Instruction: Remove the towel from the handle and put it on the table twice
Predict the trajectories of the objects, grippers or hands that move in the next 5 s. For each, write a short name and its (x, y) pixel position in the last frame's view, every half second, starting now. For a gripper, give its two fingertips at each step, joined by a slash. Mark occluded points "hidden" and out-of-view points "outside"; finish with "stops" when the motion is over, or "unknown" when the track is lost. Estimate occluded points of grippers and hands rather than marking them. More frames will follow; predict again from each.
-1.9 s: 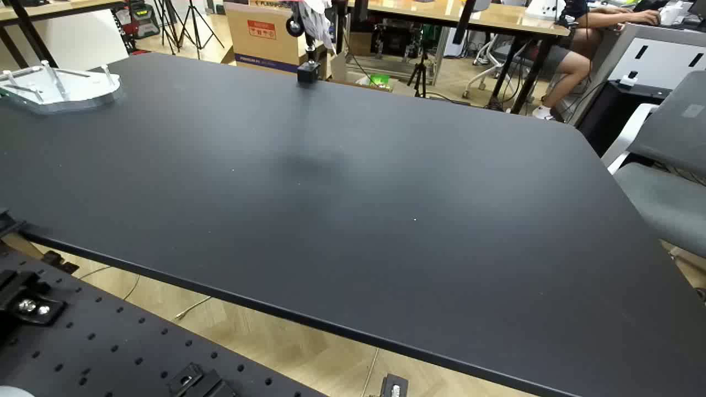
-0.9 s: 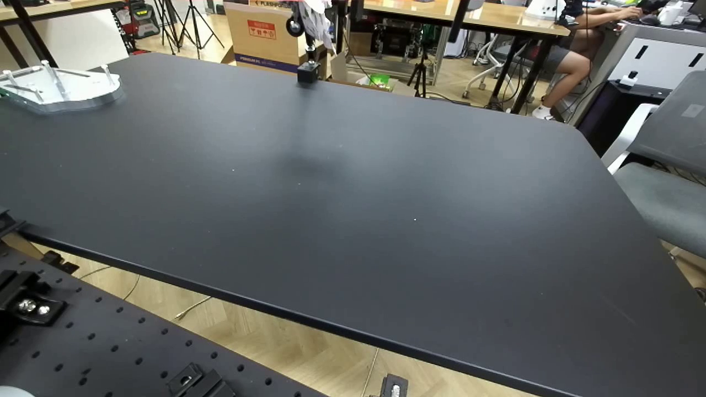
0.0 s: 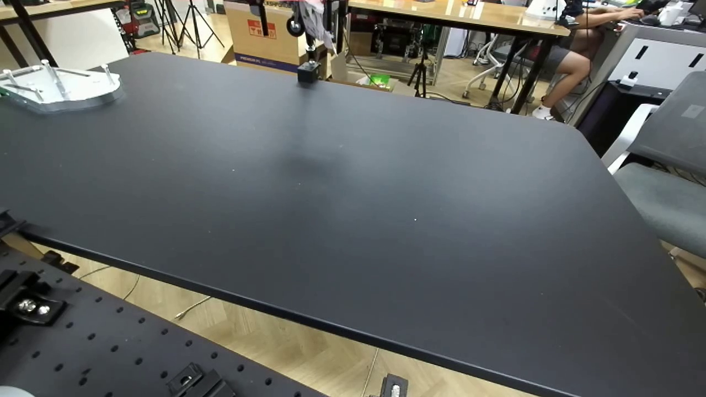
white patterned towel: (317, 17) (317, 14) (312, 9) (314, 4) (351, 17) (381, 61) (387, 104) (363, 129) (349, 144) (346, 144) (342, 142)
black two-finger gripper: (266, 35)/(328, 31) (282, 16)/(304, 14) (298, 9)/(305, 8) (301, 2)/(308, 1) outside outside (397, 80)/(404, 78) (368, 107)/(376, 104) (351, 124)/(359, 119) (344, 122)/(369, 117) (336, 114)/(389, 103)

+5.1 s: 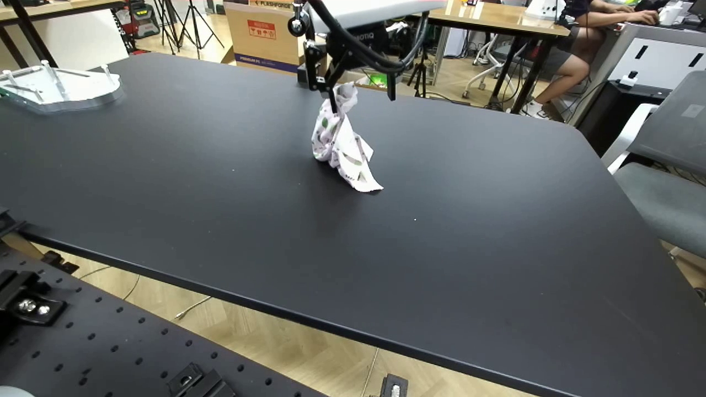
white patterned towel: (342, 142) (336, 171) (335, 173) (335, 174) (336, 174) (343, 159) (363, 101) (356, 40) (337, 7) (321, 0) (317, 11)
black two-finger gripper: (335, 112)/(392, 100) (314, 99)/(371, 101) (328, 107)/(378, 114) (340, 143)/(378, 149) (347, 148)/(363, 151) (355, 129)/(362, 130) (359, 61)/(366, 62) outside outside outside outside

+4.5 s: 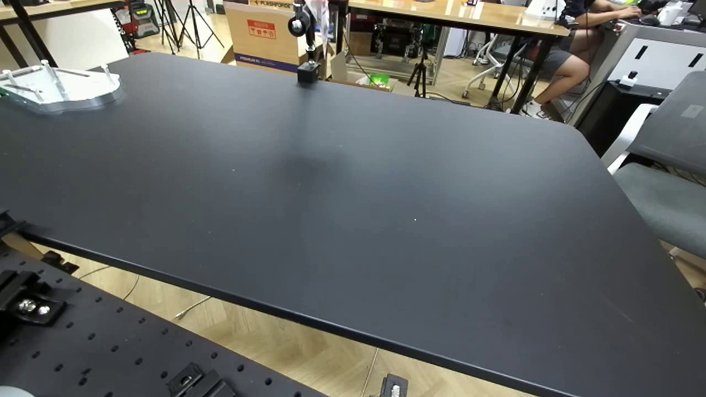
white patterned towel: (320, 0) (317, 12) (313, 23) (309, 32) (305, 33) stops

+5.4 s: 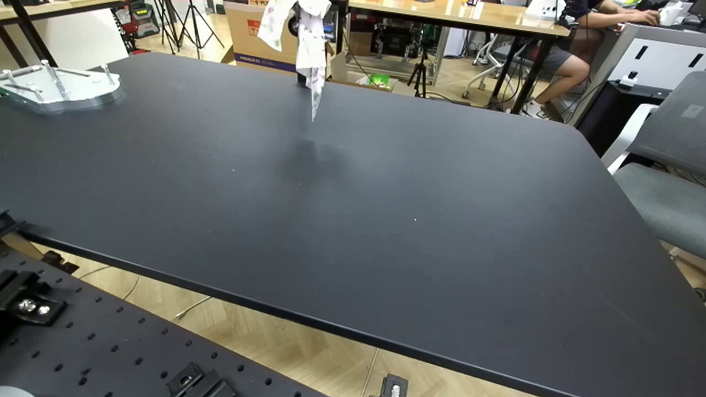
white patterned towel: (301, 34) (302, 35) (306, 32) (302, 19) (295, 14) (289, 17) (270, 23) (247, 42) (224, 87) (230, 106) (234, 106)
black two-finger gripper: outside outside outside outside outside outside (231, 15)/(237, 15) (199, 37)/(206, 37) (206, 64)/(212, 62) (236, 88)/(242, 89) (223, 79)/(240, 84)

